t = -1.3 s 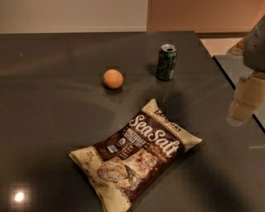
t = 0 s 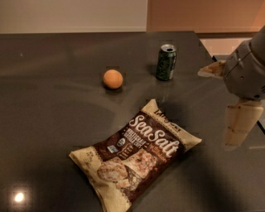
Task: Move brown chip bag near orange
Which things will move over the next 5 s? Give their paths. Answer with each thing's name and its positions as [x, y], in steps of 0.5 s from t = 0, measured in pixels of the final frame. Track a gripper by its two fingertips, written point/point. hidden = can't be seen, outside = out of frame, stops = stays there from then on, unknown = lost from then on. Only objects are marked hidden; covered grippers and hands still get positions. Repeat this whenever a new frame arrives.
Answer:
brown chip bag: [132, 153] [132, 153] [132, 153] [132, 153] [132, 153] [132, 152] [132, 151] [134, 147] [134, 143] [131, 128] [131, 109]
robot gripper: [199, 74]/[228, 149] [184, 84]/[218, 156] [171, 91]/[204, 160] [157, 97]/[189, 163] [144, 103]/[173, 166] [148, 112]/[167, 152] [153, 122]/[161, 138] [152, 117]/[158, 124] [149, 110]/[154, 115] [143, 96]/[147, 100] [142, 80]/[145, 84]

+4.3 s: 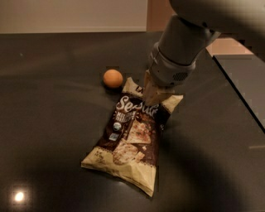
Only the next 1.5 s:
brown chip bag: [132, 134] [131, 115] [132, 101] [133, 101]
robot gripper: [143, 101]/[148, 105] [142, 85]/[146, 90] [144, 74]/[147, 78] [146, 74]/[149, 78]

